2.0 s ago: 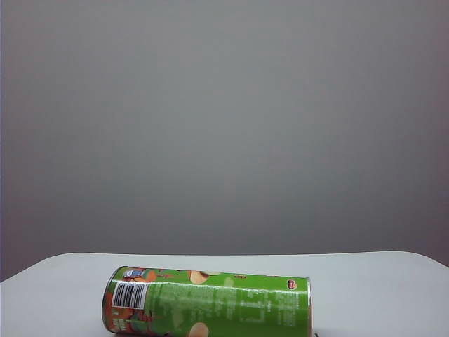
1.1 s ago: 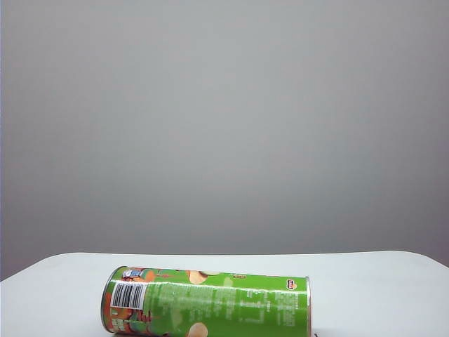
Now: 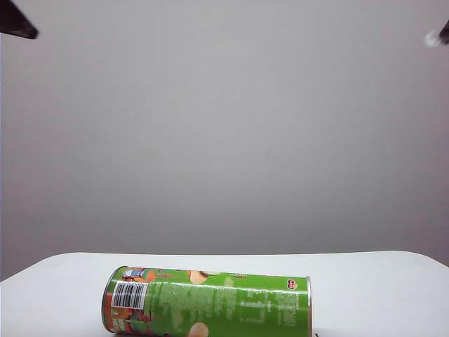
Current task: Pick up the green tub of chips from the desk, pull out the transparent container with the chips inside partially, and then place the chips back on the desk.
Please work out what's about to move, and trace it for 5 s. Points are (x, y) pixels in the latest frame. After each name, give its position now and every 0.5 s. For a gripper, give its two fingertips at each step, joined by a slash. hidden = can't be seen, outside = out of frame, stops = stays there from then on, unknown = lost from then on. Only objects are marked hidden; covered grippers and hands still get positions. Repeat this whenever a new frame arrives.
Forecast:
green chips tub: (207, 303) (207, 303) (207, 303) (207, 303) (207, 303) (208, 303) (209, 303) (210, 295) (221, 208) (254, 116) (268, 114)
robot's left gripper: (36, 37)/(38, 36) (128, 114)/(128, 116) (143, 177)/(138, 182) (163, 231)/(139, 260) (191, 269)/(170, 304) (162, 289)/(139, 319) (169, 296)/(147, 327) (167, 307)/(155, 326) (182, 230)/(178, 241) (208, 146)/(206, 150) (219, 144)/(217, 149)
robot's right gripper: (440, 37)/(442, 38) (394, 81)/(396, 82) (386, 125)/(388, 127) (367, 133)/(370, 136) (355, 123)/(357, 127) (353, 120)/(355, 124) (352, 125)/(354, 128) (352, 125)/(354, 129) (366, 113)/(377, 123) (375, 46)/(379, 63) (358, 42)/(362, 61)

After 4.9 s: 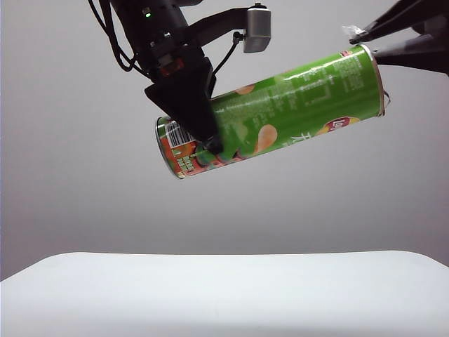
green chips tub: (270, 112) (261, 119) (258, 121) (268, 112) (269, 111) (228, 131) (234, 129) (248, 121) (236, 147) (200, 216) (194, 267)
transparent tray with chips: hidden hidden hidden hidden hidden (306, 116) (308, 112) (310, 105) (291, 133) (255, 208) (251, 260)
robot's left gripper: (220, 144)/(218, 149) (208, 150)/(205, 155) (210, 149)/(207, 154) (219, 145)/(218, 148) (226, 144)/(225, 146) (205, 150)/(203, 150) (197, 155)/(199, 150) (206, 152)/(209, 147) (216, 146)/(220, 142) (156, 230)/(157, 234) (151, 274)/(152, 285)
robot's right gripper: (356, 39)/(360, 58) (364, 57)/(369, 74) (368, 73)/(374, 90) (364, 58)/(368, 76) (349, 63)/(351, 69) (377, 67)/(378, 71) (385, 70)/(386, 73) (382, 69)/(384, 73) (373, 41)/(389, 92) (383, 33)/(399, 84) (404, 108)/(437, 135)

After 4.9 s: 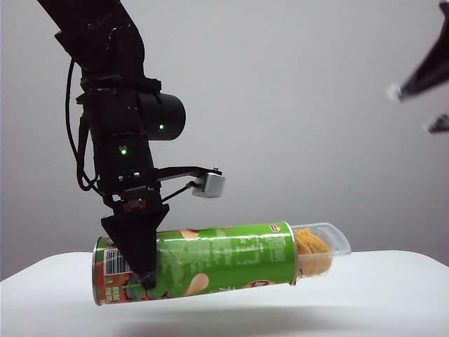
green chips tub: (194, 264) (191, 285) (189, 296) stops
transparent tray with chips: (251, 258) (246, 279) (242, 292) stops
robot's left gripper: (151, 273)/(152, 284) (144, 305)/(145, 319) (144, 308)/(148, 325) (136, 288)/(146, 306) (94, 168)/(106, 175) (19, 58)/(49, 65) outside/(33, 38) outside/(6, 32) outside outside outside
robot's right gripper: (400, 97)/(430, 128) (390, 108)/(425, 125) (395, 116)/(430, 134) (396, 116)/(431, 134) (406, 109)/(442, 130) outside outside outside outside outside outside

